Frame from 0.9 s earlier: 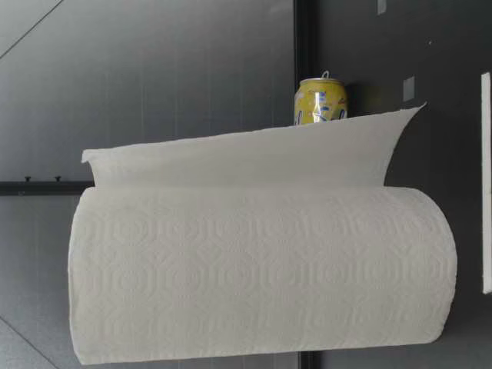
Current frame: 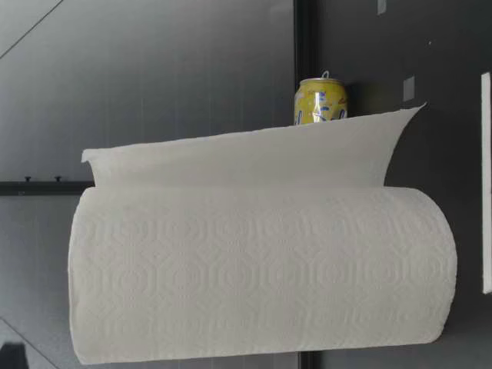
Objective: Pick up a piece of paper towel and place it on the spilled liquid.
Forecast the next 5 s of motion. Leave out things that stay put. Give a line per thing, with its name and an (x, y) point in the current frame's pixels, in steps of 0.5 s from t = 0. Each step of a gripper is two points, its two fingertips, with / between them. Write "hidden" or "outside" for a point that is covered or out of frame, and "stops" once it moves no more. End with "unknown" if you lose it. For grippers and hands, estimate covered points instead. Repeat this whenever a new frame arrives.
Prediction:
white paper towel sheet: (254, 160) (254, 160) (254, 160) (254, 160) (254, 160) (252, 158) (257, 147) (273, 127) (306, 80) (331, 26) (332, 22)
left gripper: (8, 343)/(22, 344) (44, 312)/(55, 314) (69, 307)/(81, 310) (75, 309)/(87, 312) (76, 309)/(87, 313) (76, 310)/(88, 313) (77, 310)/(89, 313) (78, 311)/(89, 314) (81, 306)/(92, 309) stops
right gripper: outside outside (105, 54)/(118, 51) (150, 122)/(164, 118) (170, 158)/(183, 153) (182, 167)/(192, 162) (200, 143)/(206, 140) (226, 104)/(232, 101) (265, 48)/(271, 45) outside outside

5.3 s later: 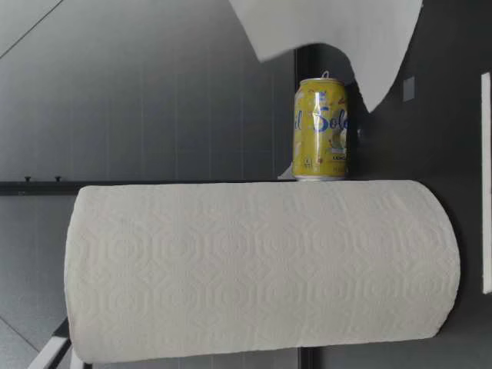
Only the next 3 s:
white paper towel sheet: (332, 19) (329, 23) (329, 23) (335, 23) (350, 22) stops
right gripper: outside (303, 5)/(308, 2) (308, 13)/(315, 9) (301, 14)/(310, 10) (277, 8)/(291, 4) (147, 33)/(161, 30) (17, 59)/(31, 57)

